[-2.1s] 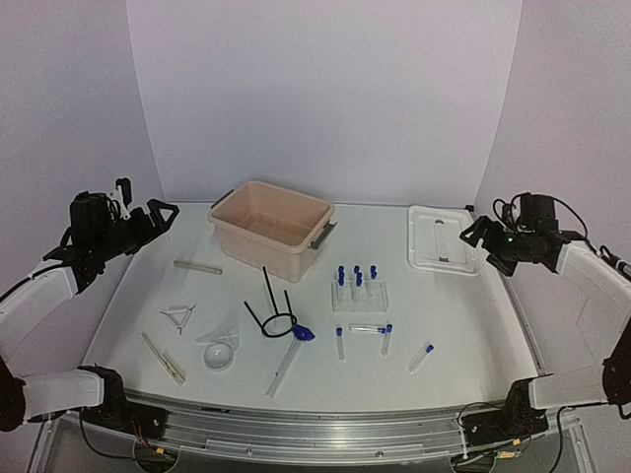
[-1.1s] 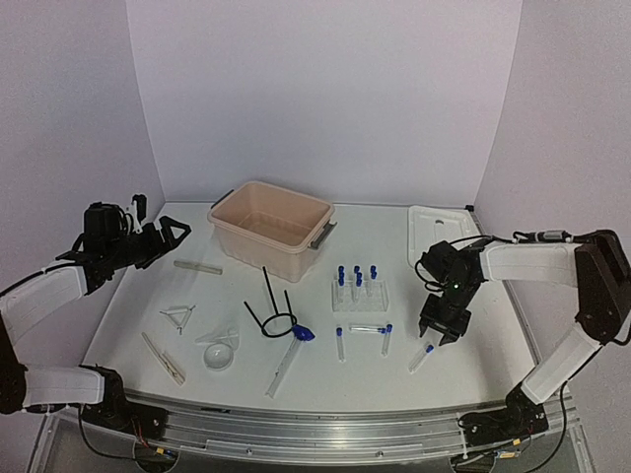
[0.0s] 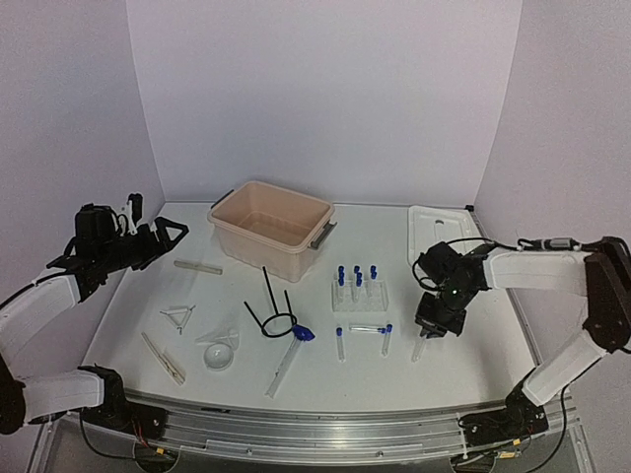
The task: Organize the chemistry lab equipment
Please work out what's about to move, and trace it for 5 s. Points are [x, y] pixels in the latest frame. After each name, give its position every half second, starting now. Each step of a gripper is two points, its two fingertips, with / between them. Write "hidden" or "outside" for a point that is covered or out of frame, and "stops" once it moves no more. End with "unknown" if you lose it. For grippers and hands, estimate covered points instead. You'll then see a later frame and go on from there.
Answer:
test tube with blue cap: [420, 345] [379, 270] [349, 243] [345, 251] [339, 265] [337, 272] [339, 274] [342, 275] [344, 275] [349, 275] [374, 278]
robot's left gripper: [165, 244]/[187, 229] [300, 249]/[304, 251] [340, 267]/[339, 265] [344, 265]/[344, 265] [334, 288]/[333, 290] [336, 283]/[336, 285] [339, 286]/[338, 287] [341, 286]/[341, 288] [344, 286]/[344, 287] [345, 277]/[347, 295] [322, 269]/[338, 288]
robot's right gripper: [423, 334]/[424, 335] [372, 246]/[373, 246] [351, 231]/[352, 231] [344, 236]/[345, 236] [347, 255]/[358, 263] [347, 258]/[359, 264] [345, 261]/[352, 264] [346, 266]/[351, 268] [347, 266]/[353, 268] [354, 266]/[356, 266] [381, 266]/[384, 266]

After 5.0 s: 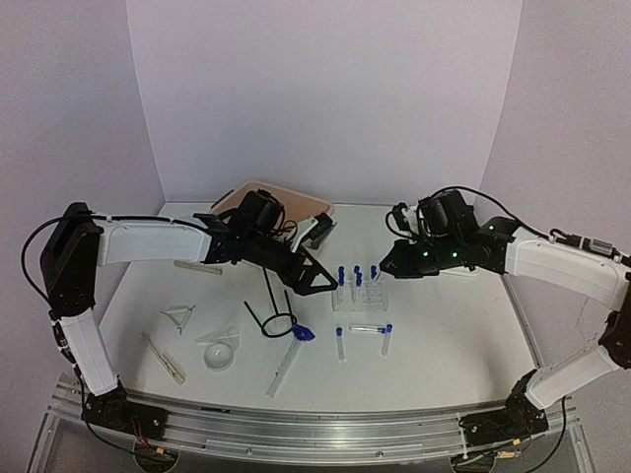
test tube with blue cap: [376, 278] [380, 289] [376, 287] [373, 285] [373, 288] stops
robot's left gripper: [318, 267]/[336, 286] [272, 246]/[304, 258] [266, 244]/[300, 253] [266, 244]/[299, 252] [265, 243]/[299, 252] [265, 244]/[299, 252] [265, 246]/[299, 254] [264, 249]/[298, 257] stops
robot's right gripper: [382, 267]/[384, 267] [383, 285]/[386, 285] [378, 279]/[380, 279] [375, 277]/[378, 276] [375, 279]/[378, 278] [375, 280]/[377, 279] [373, 279]/[375, 278] [371, 280]/[375, 278] [370, 284]/[374, 283] stops

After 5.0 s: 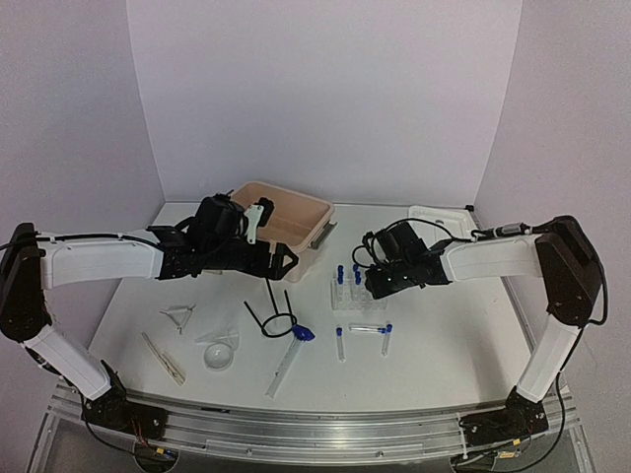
test tube with blue cap: [386, 340] [386, 340] [386, 340] [386, 340] [386, 340] [389, 341] [389, 324] [381, 292] [352, 248] [346, 249] [344, 259]
robot's left gripper: [263, 253]/[296, 261] [262, 253]/[296, 261] [260, 253]/[293, 259] [259, 258]/[291, 264] [255, 261]/[287, 268] [255, 264]/[287, 270] [255, 264]/[287, 270] [297, 263]/[310, 274] [348, 276]/[344, 280] [352, 272]/[351, 273] [349, 287]/[349, 288]
robot's right gripper: [367, 286]/[376, 283] [368, 288]/[381, 284] [379, 267]/[410, 264] [394, 318]/[412, 323] [387, 321]/[399, 325] [389, 327]/[397, 330] [393, 330]/[395, 331] [378, 270]/[380, 271] [350, 228]/[351, 228] [344, 228]/[345, 228] [347, 248]/[356, 251]

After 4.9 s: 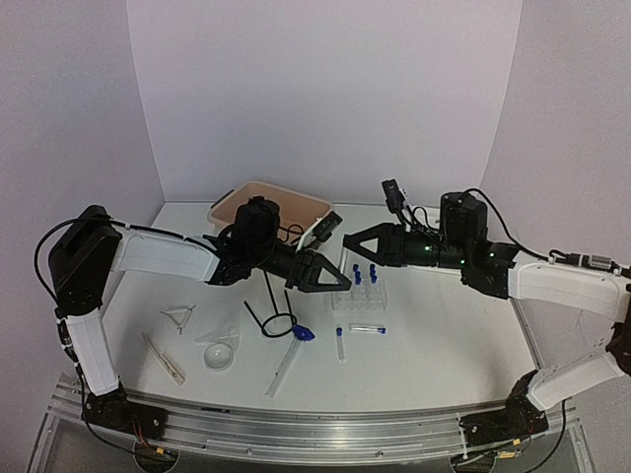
test tube with blue cap: [344, 258] [344, 265] [343, 270] [344, 271] [360, 275] [381, 280] [375, 284] [374, 285] [375, 290] stops
robot's left gripper: [350, 285]/[349, 285] [347, 288]/[346, 290] [346, 293]/[346, 295] [346, 293]/[346, 295] [341, 284]/[347, 302] [275, 258]/[305, 264] [251, 253]/[282, 252] stops
robot's right gripper: [345, 242]/[352, 244] [351, 251]/[362, 253] [345, 256]/[353, 257] [346, 257]/[349, 258] [364, 258]/[366, 258] [384, 275]/[386, 275] [372, 278]/[374, 277] [372, 274]/[374, 274] [373, 281]/[375, 280] [374, 284]/[376, 283] [373, 286]/[375, 285]

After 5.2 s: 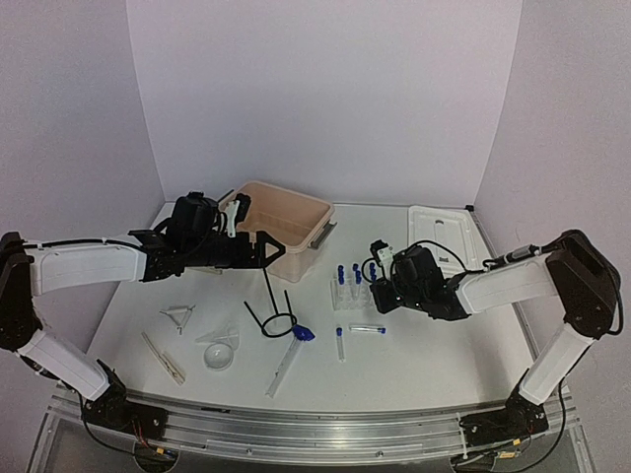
test tube with blue cap: [367, 328] [367, 328] [367, 328] [367, 328] [367, 328] [367, 328] [366, 329] [365, 333] [359, 333] [336, 319] [334, 319]
robot's left gripper: [254, 252]/[284, 250] [255, 253]/[284, 251] [254, 255]/[284, 252] [253, 255]/[282, 253] [258, 259]/[285, 257] [260, 268]/[285, 267] [258, 267]/[284, 268] [253, 269]/[281, 270] [270, 275]/[291, 275] [313, 302]/[324, 301] [316, 316]/[321, 314]
robot's right gripper: [374, 286]/[376, 286] [372, 287]/[377, 285] [368, 288]/[382, 283] [374, 277]/[399, 269] [372, 335]/[392, 322] [365, 339]/[384, 324] [365, 337]/[377, 327] [364, 338]/[366, 337] [368, 341]/[369, 340] [347, 325]/[347, 323] [346, 324]/[346, 321]

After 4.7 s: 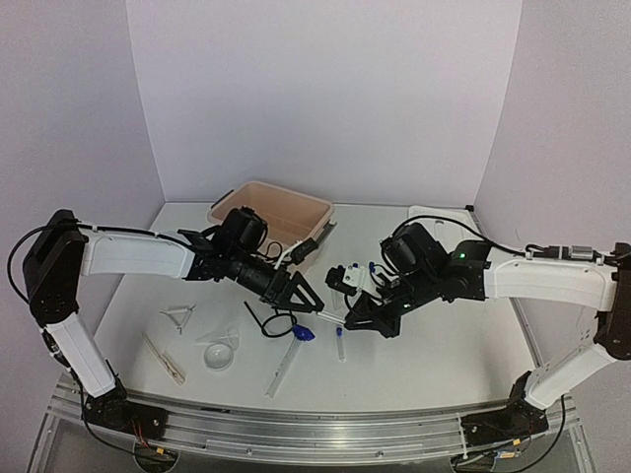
test tube with blue cap: [336, 319] [333, 318] [331, 319] [334, 284] [322, 236] [313, 216] [308, 216] [307, 217] [307, 217] [335, 224] [355, 258]
robot's left gripper: [313, 309]/[322, 307] [317, 316]/[321, 314] [320, 317]/[320, 317] [318, 286]/[320, 286] [306, 240]/[306, 241] [296, 228]/[297, 230] [292, 229]/[293, 230] [293, 230]/[293, 231] [293, 230]/[293, 232] [285, 231]/[296, 242] [233, 248]/[264, 244]
robot's right gripper: [347, 325]/[347, 323] [344, 324]/[345, 322] [342, 325]/[343, 321] [348, 264]/[374, 245] [340, 235]/[359, 240] [319, 224]/[327, 229] [313, 215]/[319, 219] [315, 210]/[318, 213] [316, 207]/[317, 208] [334, 209]/[335, 210] [358, 262]/[360, 262]

